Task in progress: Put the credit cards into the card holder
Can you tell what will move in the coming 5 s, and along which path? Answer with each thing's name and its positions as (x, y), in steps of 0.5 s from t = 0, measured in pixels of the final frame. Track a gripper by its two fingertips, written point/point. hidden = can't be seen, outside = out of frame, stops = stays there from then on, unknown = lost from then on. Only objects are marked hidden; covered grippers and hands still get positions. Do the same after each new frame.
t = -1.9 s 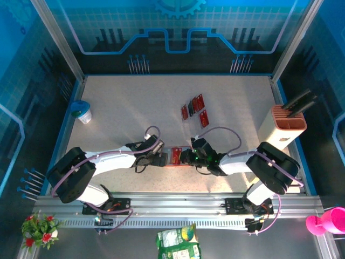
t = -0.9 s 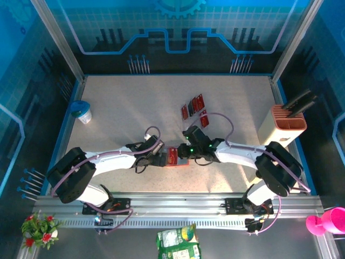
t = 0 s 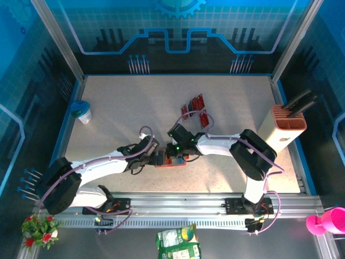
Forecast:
robot's left gripper: (143, 155)/(161, 156) (135, 158)/(154, 157) (133, 159)/(152, 158) (133, 159)/(152, 158) (133, 159)/(152, 158) (133, 159)/(152, 158) (133, 159)/(152, 158) (134, 159)/(153, 158) (139, 152)/(157, 150) (148, 151)/(165, 148) (151, 151)/(167, 148)
robot's right gripper: (168, 155)/(168, 155) (172, 153)/(173, 153) (173, 155)/(173, 155) (166, 157)/(167, 157) (170, 154)/(171, 154) (169, 157)/(170, 157) (168, 157)/(168, 157) (169, 156)/(169, 156) (178, 152)/(181, 152) (179, 156)/(180, 156) (179, 159)/(179, 159)

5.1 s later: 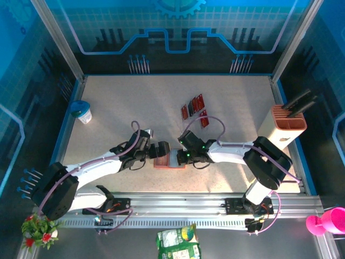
orange card holder: (170, 158) (170, 158) (170, 158) (170, 158) (170, 158) (171, 158) (172, 157) (176, 156) (177, 156) (176, 157) (175, 157)
robot's left gripper: (152, 151)/(167, 148) (153, 152)/(169, 149) (153, 155)/(169, 151) (156, 155)/(171, 151) (159, 151)/(173, 147) (159, 151)/(173, 147) (159, 149)/(173, 146) (172, 149)/(186, 146) (177, 155)/(190, 151) (175, 157)/(189, 154) (163, 140)/(177, 134)
robot's right gripper: (179, 160)/(180, 160) (179, 159)/(179, 159) (179, 159)/(179, 159) (179, 159)/(179, 159) (179, 159)/(180, 159) (185, 156)/(190, 156) (190, 156)/(190, 156) (187, 155)/(189, 155) (202, 148)/(207, 149) (201, 150)/(206, 151) (184, 153)/(187, 153)

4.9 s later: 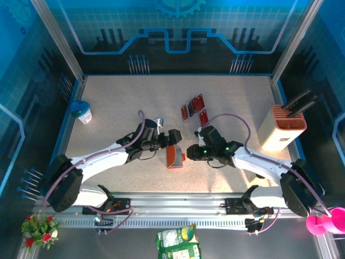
robot's left gripper: (167, 142)/(181, 137) (147, 146)/(162, 139) (146, 152)/(162, 147) (153, 156)/(169, 155) (156, 158)/(172, 157) (155, 157)/(173, 159) (155, 157)/(172, 160) (155, 157)/(172, 160) (155, 157)/(172, 160) (149, 156)/(167, 159) (150, 156)/(168, 159)
robot's right gripper: (188, 154)/(191, 154) (168, 152)/(170, 152) (179, 160)/(179, 160) (179, 161)/(179, 161) (179, 161)/(179, 161) (186, 154)/(187, 154) (184, 153)/(188, 153) (183, 155)/(187, 155) (185, 155)/(185, 155) (185, 154)/(185, 154) (181, 155)/(182, 155)

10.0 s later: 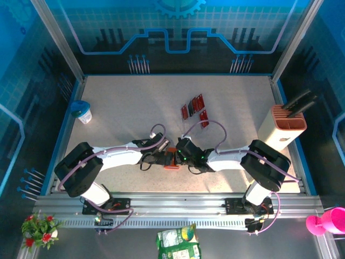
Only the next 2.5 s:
robot's left gripper: (150, 157)/(168, 160) (150, 157)/(168, 159) (150, 157)/(168, 159) (143, 148)/(163, 149) (115, 128)/(135, 125) (110, 122)/(129, 120)
robot's right gripper: (177, 158)/(177, 158) (176, 156)/(180, 156) (182, 159)/(187, 158) (190, 146)/(205, 146) (221, 129)/(239, 132) (233, 124)/(252, 127)

